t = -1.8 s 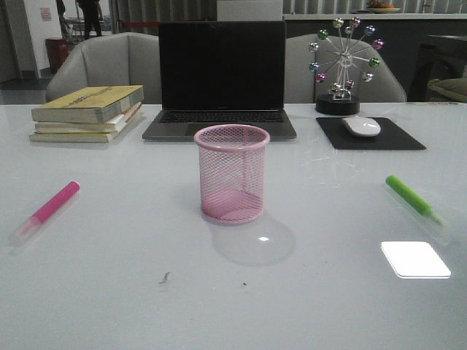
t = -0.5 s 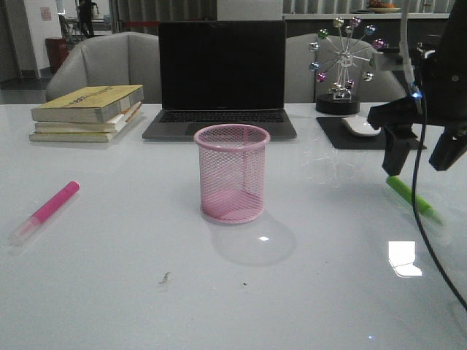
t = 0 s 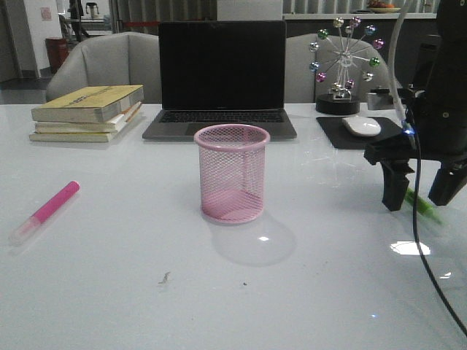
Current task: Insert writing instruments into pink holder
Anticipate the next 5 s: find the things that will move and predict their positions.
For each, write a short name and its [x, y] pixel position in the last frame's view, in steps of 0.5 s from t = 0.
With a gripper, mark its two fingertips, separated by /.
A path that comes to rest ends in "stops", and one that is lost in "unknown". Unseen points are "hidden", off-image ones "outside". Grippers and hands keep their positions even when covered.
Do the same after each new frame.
green highlighter pen: [417, 202] [415, 202] [379, 133] [289, 50] [235, 84] [226, 122] [225, 152] [225, 157] stops
robot's left gripper: outside outside outside outside outside outside outside outside outside outside [1, 76]/[41, 72]
robot's right gripper: [396, 210]/[437, 207] [404, 209]/[425, 208] [370, 147]/[389, 146] [272, 47]/[291, 48] [212, 71]/[232, 70] [211, 100]/[232, 98] [240, 83]/[268, 82] [408, 20]/[442, 16] outside outside outside

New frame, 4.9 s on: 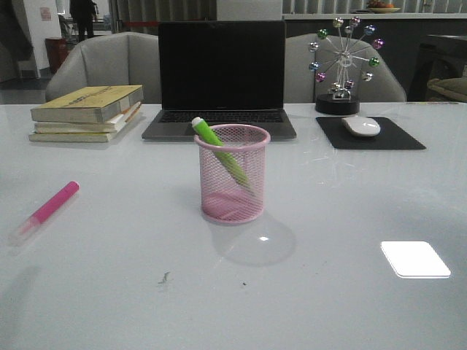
pink highlighter pen: [45, 212] [45, 212] [45, 212] [44, 212] [38, 212] [44, 195] [58, 168] [73, 140] [165, 86] [236, 52] [237, 83]
robot's left gripper: outside/[19, 54] [29, 156]/[66, 154] [33, 200]/[69, 198] [31, 203]/[65, 202] [34, 215]/[59, 214] [38, 215]/[54, 215] [41, 210]/[55, 210] [87, 126]/[100, 126] [174, 15]/[188, 14] outside [243, 57]/[259, 57]

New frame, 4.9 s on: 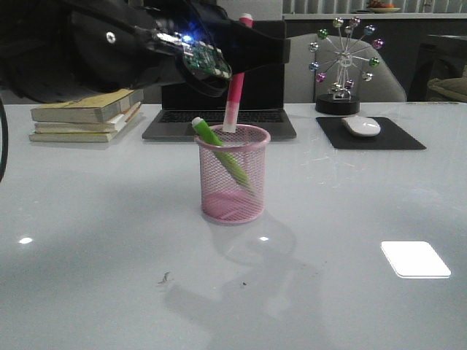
pink highlighter pen: [237, 74] [234, 112] [232, 151] [231, 158] stops
robot's left gripper: [243, 48]/[259, 48] [240, 56]/[262, 56] outside outside outside outside outside outside outside outside outside

